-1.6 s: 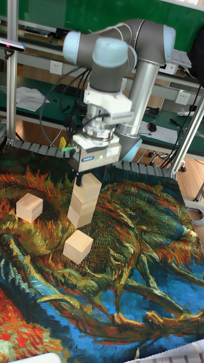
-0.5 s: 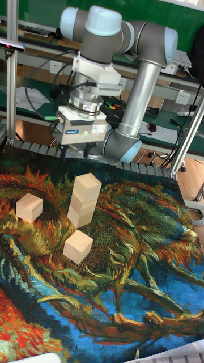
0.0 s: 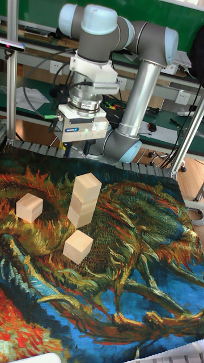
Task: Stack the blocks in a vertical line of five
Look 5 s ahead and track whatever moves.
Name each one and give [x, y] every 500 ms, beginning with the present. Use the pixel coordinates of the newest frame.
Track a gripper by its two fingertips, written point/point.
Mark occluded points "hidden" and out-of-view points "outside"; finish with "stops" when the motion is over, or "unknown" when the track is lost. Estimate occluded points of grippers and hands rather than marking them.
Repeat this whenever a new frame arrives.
two-finger parallel gripper: [67, 158]/[85, 155] [71, 155]/[84, 153] [74, 153]/[83, 152] [78, 151]/[82, 151] [65, 162]/[68, 161] [49, 175]/[52, 175] [37, 186]/[40, 185] [41, 186]/[44, 185] [36, 191]/[44, 189] [22, 200]/[38, 195] [21, 204]/[39, 196]

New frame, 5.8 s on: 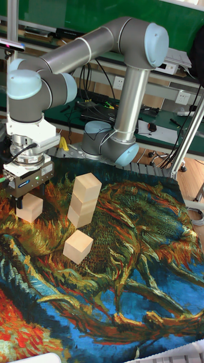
two-finger parallel gripper: [20, 209]/[42, 196] [20, 210]/[42, 197] [19, 211]/[42, 198] [19, 211]/[42, 199] [19, 211]/[41, 198] [18, 210]/[41, 198] [18, 209]/[40, 197] [18, 212]/[41, 199] [19, 215]/[41, 202] [20, 219]/[42, 205] [19, 220]/[41, 206]

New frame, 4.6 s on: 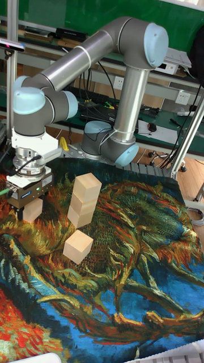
light wooden cube: [29, 208] [29, 208] [29, 208] [29, 208] [29, 208] [29, 208] [30, 207] [29, 207] [29, 205] [31, 199] [36, 188]
two-finger parallel gripper: [20, 220]/[42, 206] [19, 220]/[41, 205] [18, 219]/[40, 205] [18, 219]/[40, 205] [20, 220]/[41, 206] [21, 218]/[40, 206] [22, 217]/[39, 206] [21, 216]/[38, 205] [21, 212]/[38, 202] [23, 203]/[41, 194] [27, 192]/[46, 184]

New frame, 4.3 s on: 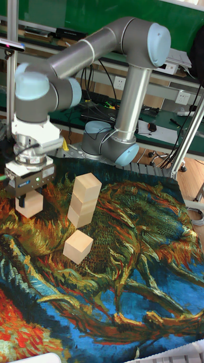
light wooden cube: [29, 203] [34, 193] [39, 182] [42, 173] [37, 169] [38, 169] [39, 169] [39, 169] [52, 168] [71, 168] [82, 174]
two-finger parallel gripper: [22, 207]/[39, 198] [26, 196]/[44, 188] [30, 185]/[49, 178] [32, 176]/[52, 169] [27, 172]/[48, 166] [28, 171]/[49, 166] [28, 171]/[50, 167] [28, 172]/[50, 168] [41, 170]/[64, 167] [61, 169]/[84, 166] [72, 176]/[94, 172]

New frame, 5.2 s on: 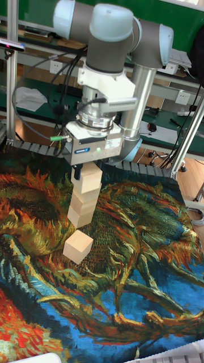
light wooden cube: [87, 177] [88, 174] [90, 172] [91, 171] [91, 172] [90, 173] [89, 174] stops
two-finger parallel gripper: [76, 179]/[98, 174] [79, 177]/[99, 171] [81, 174]/[101, 168] [82, 174]/[102, 167] [82, 174]/[101, 168] [81, 175]/[101, 169] [80, 176]/[100, 170] stops

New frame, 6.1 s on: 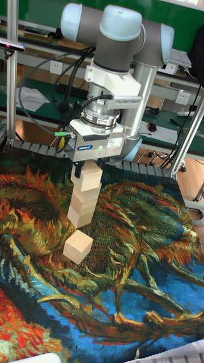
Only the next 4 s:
light wooden cube: [87, 176] [89, 172] [91, 169] [90, 173] [90, 174] [90, 172] [90, 171] [90, 172] [90, 173]
two-finger parallel gripper: [77, 178]/[98, 173] [80, 174]/[101, 168] [82, 171]/[103, 165] [82, 174]/[101, 168] [82, 176]/[101, 169] [82, 174]/[101, 167] [82, 173]/[101, 167] [82, 174]/[101, 168] [82, 175]/[101, 169]

